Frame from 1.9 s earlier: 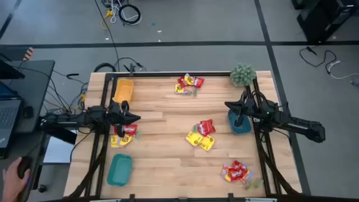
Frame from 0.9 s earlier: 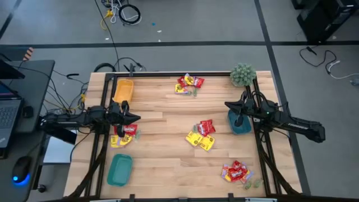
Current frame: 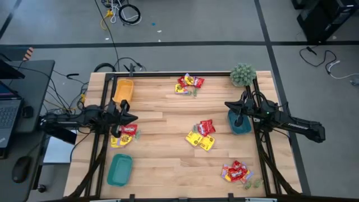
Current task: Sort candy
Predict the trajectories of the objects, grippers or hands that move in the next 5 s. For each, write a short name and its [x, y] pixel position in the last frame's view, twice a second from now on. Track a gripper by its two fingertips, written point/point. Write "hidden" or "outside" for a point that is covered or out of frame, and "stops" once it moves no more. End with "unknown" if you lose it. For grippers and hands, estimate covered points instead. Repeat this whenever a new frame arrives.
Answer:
yellow and purple candy: [125, 140] [125, 140] [125, 140] hidden hidden hidden hidden hidden [122, 94] [122, 96] [123, 97]
robot's left gripper: [138, 118]/[138, 119] [144, 126]/[144, 126] [138, 134]/[138, 134] [128, 146]/[129, 148] [126, 140]/[128, 145] [128, 142]/[129, 142] [135, 118]/[135, 118] [127, 95]/[127, 95] [124, 88]/[124, 88] [125, 92]/[125, 92] [124, 92]/[126, 95]

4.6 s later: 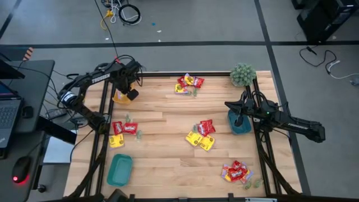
yellow candy packet: [117, 141] [117, 141] [117, 141] [117, 141] [117, 141] [116, 141] [117, 141] [119, 141] hidden [125, 98] [126, 93]
robot's left gripper: [125, 93]/[125, 93] [123, 93]/[126, 96] [134, 99]/[134, 99] [134, 125]/[134, 125] [127, 141]/[127, 141] [120, 141]/[122, 144] [117, 141]/[121, 145] [127, 144]/[127, 144] [136, 117]/[136, 117] [125, 92]/[125, 92] [127, 90]/[127, 90]

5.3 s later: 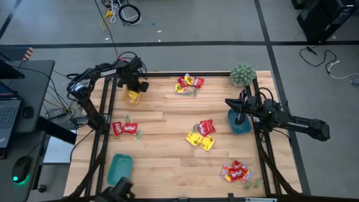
orange tray: [133, 93] [145, 93] [154, 93] stops
yellow and purple candy: [133, 98] [145, 98] [155, 98] [155, 98] [155, 98] [155, 98] [155, 98] [155, 98] [155, 98] hidden hidden
yellow candy packet: [133, 95] [145, 95] [155, 94] stops
robot's left gripper: [139, 92]/[139, 92] [158, 92]/[158, 92] [160, 87]/[162, 89] [160, 85]/[160, 86] [164, 86]/[164, 86] [151, 85]/[151, 85] [143, 85]/[143, 85] [148, 89]/[148, 89] [154, 92]/[154, 92] [158, 95]/[158, 95] [160, 96]/[160, 96]
robot's right gripper: [225, 100]/[225, 100] [226, 100]/[226, 99] [226, 97]/[227, 96] [217, 92]/[218, 90] [196, 82]/[196, 81] [187, 77]/[190, 74] [185, 82]/[186, 79] [185, 83]/[187, 79] [185, 82]/[188, 76] [187, 84]/[189, 80] [187, 84]/[189, 81]

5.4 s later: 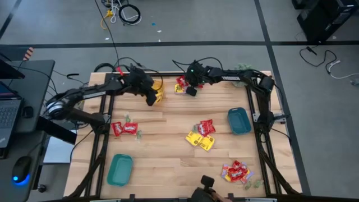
orange tray: [155, 93] [155, 93] [156, 93] [157, 93] [157, 93] [163, 94] [164, 94] [165, 94] [167, 96] [169, 97] [169, 98]
yellow and purple candy: [155, 98] [155, 98] [156, 98] [157, 98] [158, 98] [164, 100] hidden hidden hidden [171, 102] [171, 102]
yellow candy packet: [156, 93] [156, 93] [157, 93] [158, 93] [158, 93] [162, 95] hidden hidden hidden [170, 100] [170, 100]
yellow and purple candy: hidden [178, 90] [172, 90] [168, 91] [168, 91] [168, 95] hidden hidden hidden [169, 99] [169, 99]
robot's left gripper: [157, 92]/[157, 92] [140, 93]/[140, 93] [152, 98]/[152, 98] [144, 92]/[144, 92] [149, 97]/[149, 97] [161, 103]/[161, 103] [155, 99]/[155, 99] stops
robot's right gripper: [189, 83]/[189, 82] [178, 93]/[178, 93] [170, 96]/[170, 96] [169, 94]/[169, 94] [169, 93]/[169, 93] [170, 97]/[170, 97] [167, 99]/[167, 99] [169, 105]/[169, 101] [173, 92]/[174, 86] [187, 89]/[187, 87] [184, 91]/[184, 87]

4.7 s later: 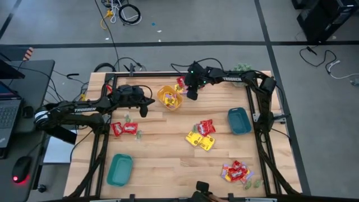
yellow and purple candy: [180, 89] [180, 89] [182, 87] [175, 89] [167, 93] stops
robot's right gripper: [186, 90]/[187, 87] [184, 93]/[185, 89] [187, 88]/[187, 88] [181, 91]/[181, 91] [173, 94]/[173, 94] [173, 96]/[173, 93] [179, 111]/[179, 110] [194, 135]/[194, 132] [201, 144]/[198, 137] [200, 140]/[200, 139] [199, 138]/[198, 134]

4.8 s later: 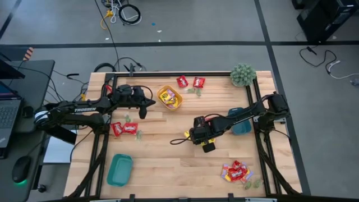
yellow candy packet: [192, 136] [190, 134] [188, 133] [187, 132] [186, 132] [180, 119] [171, 98] [170, 98] [170, 100] stops
robot's right gripper: [199, 137]/[198, 135] [193, 138]/[192, 131] [187, 131]/[186, 125] [189, 129]/[188, 124] [187, 130]/[187, 127] [176, 114]/[176, 114] [176, 95]/[176, 95] [175, 94]/[177, 89] [174, 100]/[174, 100] [173, 97]/[174, 95] [194, 123]/[194, 117]

